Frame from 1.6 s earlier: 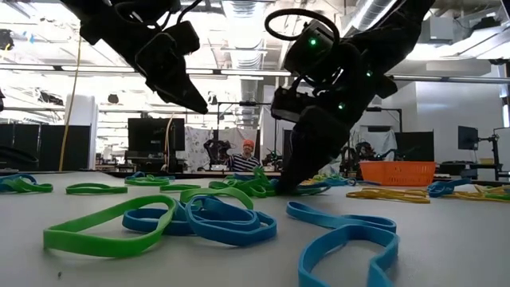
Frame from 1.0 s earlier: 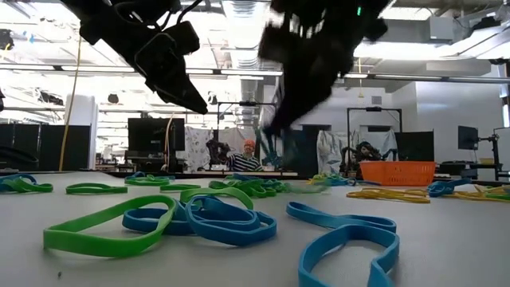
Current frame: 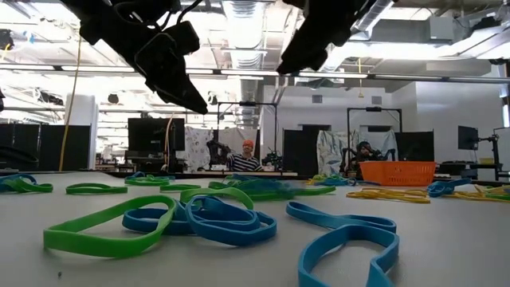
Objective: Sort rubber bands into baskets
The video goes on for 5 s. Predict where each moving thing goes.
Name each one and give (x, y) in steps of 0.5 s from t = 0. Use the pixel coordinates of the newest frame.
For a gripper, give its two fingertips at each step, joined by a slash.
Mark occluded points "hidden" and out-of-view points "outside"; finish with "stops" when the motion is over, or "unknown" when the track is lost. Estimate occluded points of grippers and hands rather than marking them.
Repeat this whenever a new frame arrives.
blue rubber band: (273, 187) (276, 188) (279, 190) (282, 191) stops
green rubber band: (312, 191) (312, 191) (312, 191) (312, 188) (315, 174) (336, 163) (362, 152) (385, 151) hidden hidden hidden
robot's right gripper: (285, 60)/(280, 74) (311, 128)/(309, 132) (331, 174)/(329, 176) (318, 202)/(318, 202) (323, 173)/(323, 173) (333, 115)/(333, 115) (368, 131)/(369, 131) (396, 139)/(397, 139) (397, 143)/(400, 142) (376, 143)/(388, 141) (339, 141)/(347, 141)

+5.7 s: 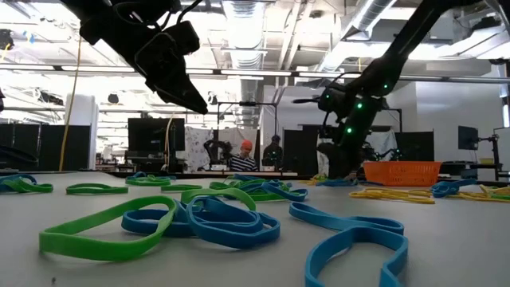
blue rubber band: (338, 180) (335, 165) (334, 142) (338, 140) (343, 141) (360, 147) (362, 154) (380, 126) hidden hidden hidden
green rubber band: (329, 179) (330, 164) (330, 159) (331, 182) stops
green rubber band: (336, 178) (335, 167) (333, 163) (337, 180) stops
robot's right gripper: (330, 182)/(338, 180) (328, 162)/(328, 162) (329, 123)/(331, 124) (330, 123)/(331, 124) (338, 128)/(338, 129) (359, 137)/(360, 137) (353, 144)/(354, 145) (375, 112)/(375, 112) (498, 74)/(497, 75) outside outside

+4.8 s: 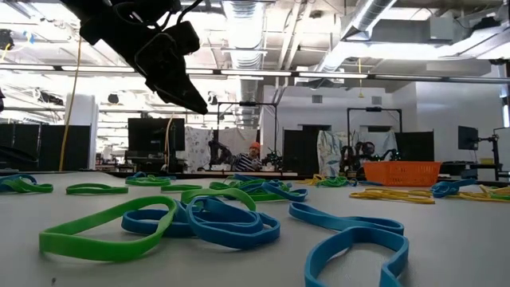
green rubber band: (331, 183) (331, 183) (331, 183) (331, 183) (331, 183) (331, 183) (331, 183) (331, 183) (331, 183) (332, 173) (336, 148)
green rubber band: (337, 181) (337, 181) (337, 181) (337, 181) (337, 181) (337, 181) (337, 181) (337, 181) (337, 181) (339, 173) (343, 153)
robot's right gripper: outside outside outside outside (450, 60)/(441, 71) (350, 99)/(354, 98) (333, 112)/(340, 114) (338, 132)/(344, 129) (320, 156)/(326, 157) (322, 184)/(327, 182) (326, 183)/(326, 183)

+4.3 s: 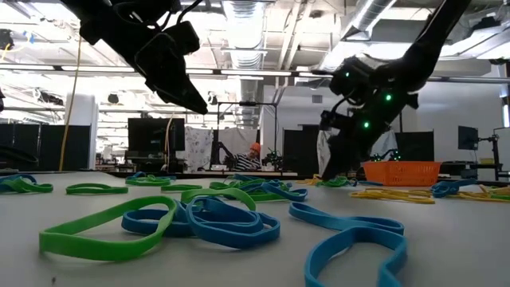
green rubber band: (331, 183) (335, 158) (339, 134) (343, 109) (346, 107) (335, 137) (315, 184) (316, 186) (316, 186) (345, 170) (381, 149)
green rubber band: (337, 181) (342, 161) (346, 142) (351, 122) (354, 150) (362, 175) (373, 188) stops
robot's right gripper: (323, 181)/(329, 178) (325, 186)/(328, 184) (322, 145)/(322, 145) (339, 107)/(339, 107) (343, 106)/(345, 109) (347, 108)/(349, 112) (350, 121)/(352, 123) (338, 178)/(336, 181) (319, 196)/(319, 195) (336, 159)/(336, 159) (386, 137)/(386, 136)

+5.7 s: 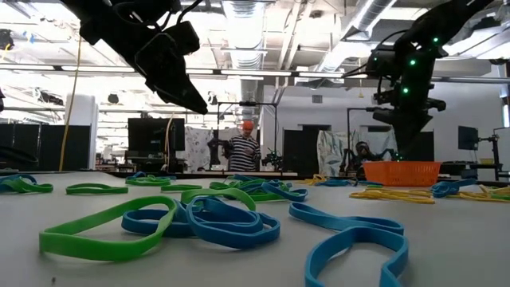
green rubber band: (374, 188) (374, 188) (374, 188) (374, 188) (373, 185) (377, 137) (385, 140) (394, 155) hidden hidden hidden
robot's right gripper: (399, 146)/(407, 143) (377, 146)/(384, 147) (376, 157)/(375, 159) (374, 193)/(372, 191) (373, 182)/(373, 182) (371, 127)/(371, 127) (384, 131)/(384, 131) (389, 150)/(389, 150) (389, 160)/(392, 159) (384, 159)/(396, 155) (362, 131)/(371, 132)

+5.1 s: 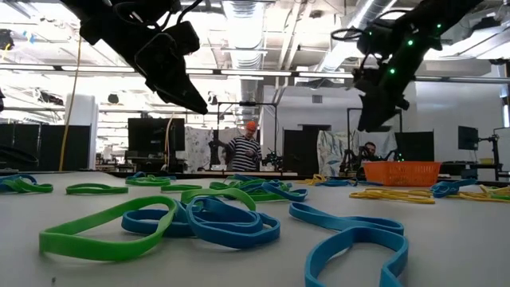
robot's right gripper: (359, 130)/(367, 132) (349, 142)/(355, 144) (338, 169)/(343, 169) (321, 169)/(327, 170) (328, 174)/(332, 175) (336, 174)/(333, 176) (357, 175)/(348, 177) (376, 182)/(365, 184) (371, 183)/(361, 183) (339, 151)/(340, 144) (332, 127)/(336, 121)

